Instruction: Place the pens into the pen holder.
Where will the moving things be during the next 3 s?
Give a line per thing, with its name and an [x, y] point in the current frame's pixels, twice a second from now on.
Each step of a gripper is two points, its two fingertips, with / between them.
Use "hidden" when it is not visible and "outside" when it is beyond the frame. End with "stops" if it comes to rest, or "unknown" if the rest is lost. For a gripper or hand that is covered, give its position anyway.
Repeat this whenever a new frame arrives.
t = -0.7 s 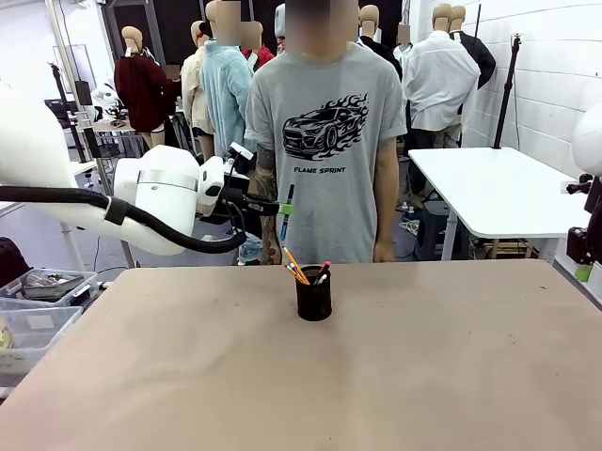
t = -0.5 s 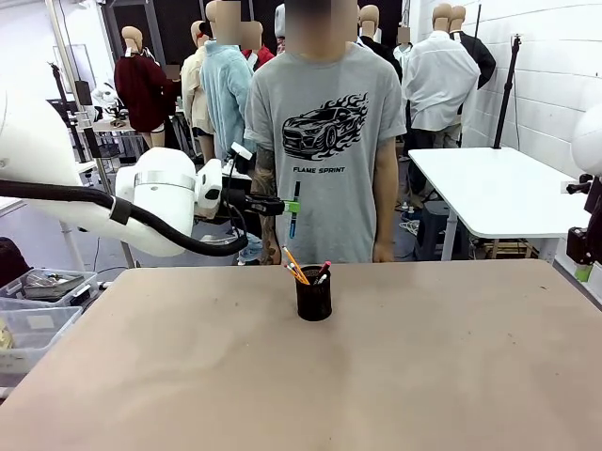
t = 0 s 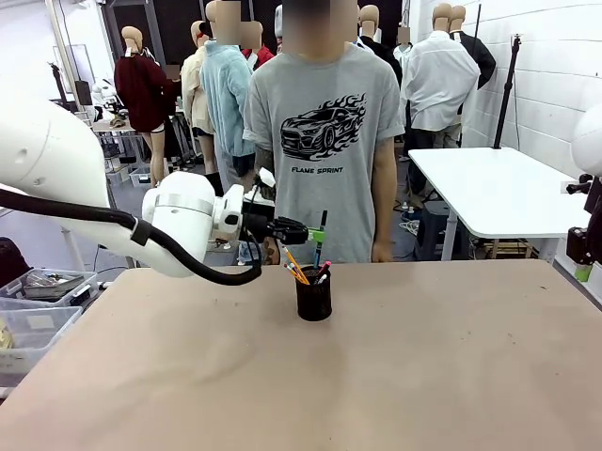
blue and black pen: [321, 239] [321, 254] [321, 271] [316, 271] [312, 281] stops
robot's left gripper: [324, 238]/[323, 236] [325, 251]/[324, 250] [322, 256]/[319, 250] [299, 234]/[289, 226] [203, 239]/[181, 226] [80, 272]/[38, 264] [78, 280]/[34, 275]

